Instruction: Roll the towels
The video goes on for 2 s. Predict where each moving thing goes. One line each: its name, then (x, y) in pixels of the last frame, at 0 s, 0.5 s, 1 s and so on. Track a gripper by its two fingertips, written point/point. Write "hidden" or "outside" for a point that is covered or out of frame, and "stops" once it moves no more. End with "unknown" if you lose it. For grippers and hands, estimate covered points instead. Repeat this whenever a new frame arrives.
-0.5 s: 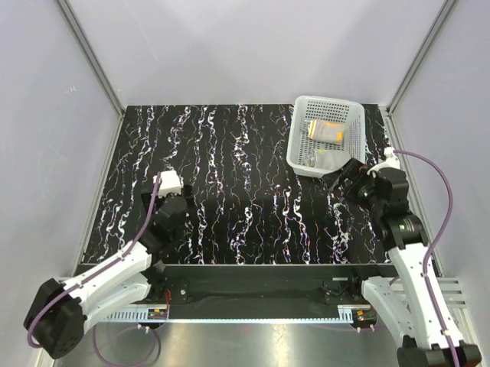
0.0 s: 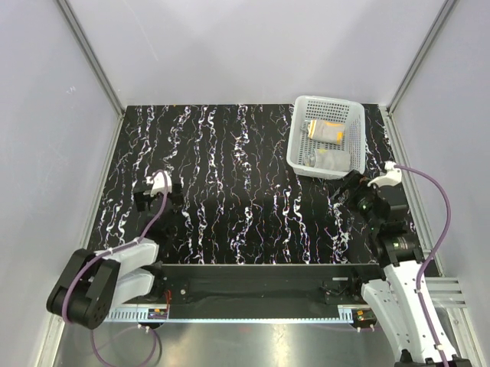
robot's left gripper: (142, 191)/(169, 186) (136, 183)/(162, 178) stops
robot's right gripper: (328, 181)/(349, 189) (330, 181)/(354, 188) (335, 181)/(360, 185) (339, 172)/(363, 175) (337, 169)/(360, 171)

